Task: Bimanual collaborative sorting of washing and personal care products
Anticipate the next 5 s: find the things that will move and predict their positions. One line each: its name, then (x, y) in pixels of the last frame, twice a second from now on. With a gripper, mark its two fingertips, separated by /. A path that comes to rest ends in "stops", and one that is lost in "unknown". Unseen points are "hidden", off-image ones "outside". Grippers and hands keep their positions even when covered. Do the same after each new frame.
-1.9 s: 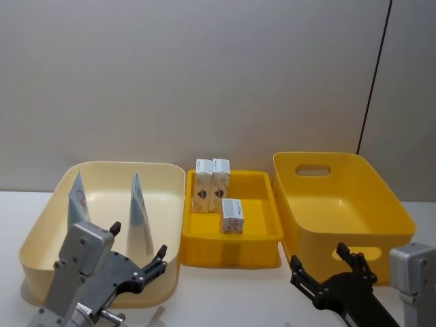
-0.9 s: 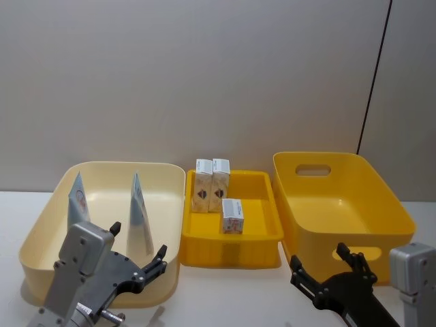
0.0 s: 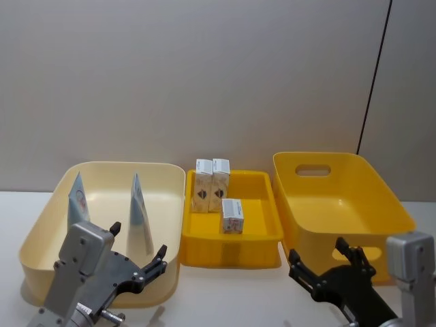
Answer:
small white and orange patterned carton: (232, 222) (232, 222) (232, 222) (232, 222) (232, 222) (230, 222) (228, 222) (222, 222) (223, 217) (233, 192) (283, 156)
robot's right gripper: (292, 250)/(337, 238) (276, 226)/(321, 215) (247, 200)/(290, 189) (225, 200)/(265, 189) (212, 209)/(251, 198) (205, 213)/(243, 203) (204, 211)/(236, 203) (210, 209)/(227, 205) (212, 205)/(227, 202) (224, 173)/(240, 170) (268, 123)/(286, 122)

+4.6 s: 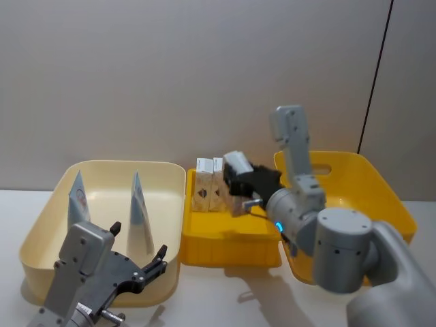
small white and orange patterned carton: (237, 184) (294, 149) (337, 136) (344, 164) (329, 200) (326, 218) stops
robot's left gripper: (118, 223)/(162, 246) (118, 223)/(162, 246) (118, 223)/(162, 246) (118, 223)/(162, 246) (118, 223)/(163, 246) (118, 223)/(163, 246) (118, 223)/(162, 246) (119, 223)/(163, 246) (113, 219)/(157, 240) (112, 212)/(156, 231) (118, 196)/(161, 216)
robot's right gripper: (229, 164)/(245, 162) (280, 116)/(298, 115) (336, 113)/(355, 112) (342, 144)/(360, 144) (328, 168)/(354, 167) (319, 176)/(359, 174) (315, 166)/(357, 163) (303, 155)/(347, 148) (297, 151)/(342, 142) stops

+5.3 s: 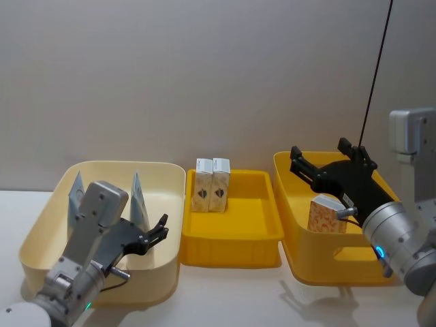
light blue and white squeeze tube: (140, 222) (140, 222) (140, 222) (143, 222) (142, 222) (143, 203) (153, 150) (166, 110) (179, 108) (190, 118) (201, 128)
robot's left gripper: (122, 194)/(163, 215) (130, 186)/(169, 208) (133, 180)/(167, 201) (142, 184)/(158, 194) (146, 187)/(153, 191) (148, 173)/(154, 176) (156, 112)/(162, 116) (168, 69)/(175, 74) (182, 69)/(189, 74) (196, 76)/(202, 81) (203, 86)/(210, 90)
robot's right gripper: (294, 149)/(341, 139) (294, 149)/(341, 139) (294, 149)/(341, 139) (294, 149)/(341, 139) (294, 149)/(341, 139) (294, 149)/(341, 139) (294, 149)/(341, 140) (276, 160)/(320, 145) (241, 188)/(279, 163) (206, 228)/(235, 191) (182, 265)/(203, 219)

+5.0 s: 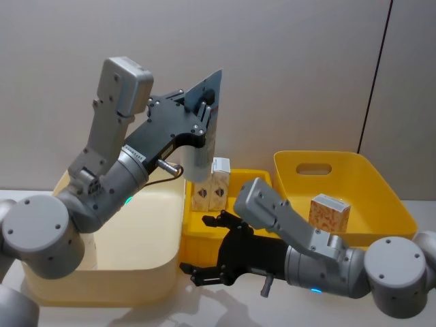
light blue and white squeeze tube: (201, 128) (199, 135) (197, 138) (200, 143) (207, 147) (213, 150) (217, 151) stops
robot's left gripper: (203, 86)/(210, 90) (201, 92)/(208, 96) (198, 97)/(205, 100) (201, 102)/(208, 106) (208, 106)/(215, 109) (217, 109)/(224, 113) (221, 110)/(227, 114) stops
robot's right gripper: (182, 265)/(203, 219) (185, 249)/(208, 204) (209, 228)/(239, 187) (216, 212)/(250, 178) (208, 192)/(243, 163) (195, 180)/(231, 153) (191, 170)/(226, 145) (195, 162)/(219, 146) (196, 160)/(217, 146) stops

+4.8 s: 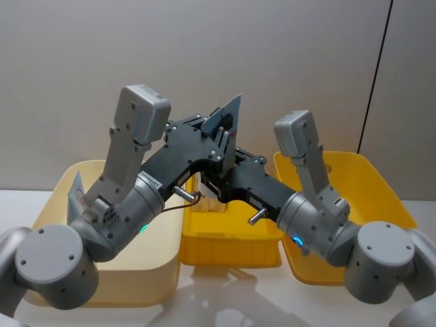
light blue and white squeeze tube: (219, 149) (221, 148) (223, 147) (260, 134) (306, 123) (355, 113) (365, 111) (341, 130) (315, 158) (307, 164) (306, 164)
robot's left gripper: (221, 110)/(228, 115) (220, 108)/(231, 115) (211, 101)/(243, 121) (204, 98)/(249, 126) stops
robot's right gripper: (198, 159)/(216, 147) (198, 159)/(216, 147) (202, 156)/(220, 145) (237, 142)/(255, 133) (290, 127)/(309, 120) (340, 120)/(360, 116) (351, 119)/(372, 116) (316, 122)/(346, 114) (283, 127)/(321, 114) (273, 129)/(311, 114) (271, 130)/(308, 114)

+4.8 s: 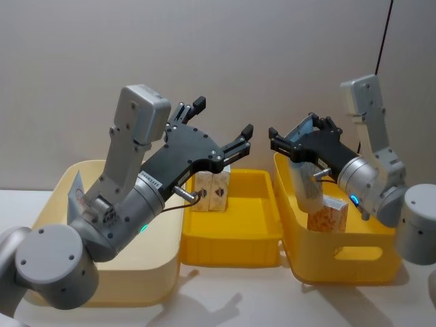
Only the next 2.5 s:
small white and orange patterned carton: (326, 220) (327, 220) (330, 220) (330, 220) (333, 223) (337, 225)
light blue and white squeeze tube: (305, 164) (307, 164) (316, 161) (317, 173) (330, 206) (342, 239)
robot's right gripper: (271, 130)/(309, 114) (275, 130)/(314, 115) (296, 122)/(339, 110) (315, 94)/(364, 83) (333, 50)/(392, 41) (362, 12)/(430, 5)

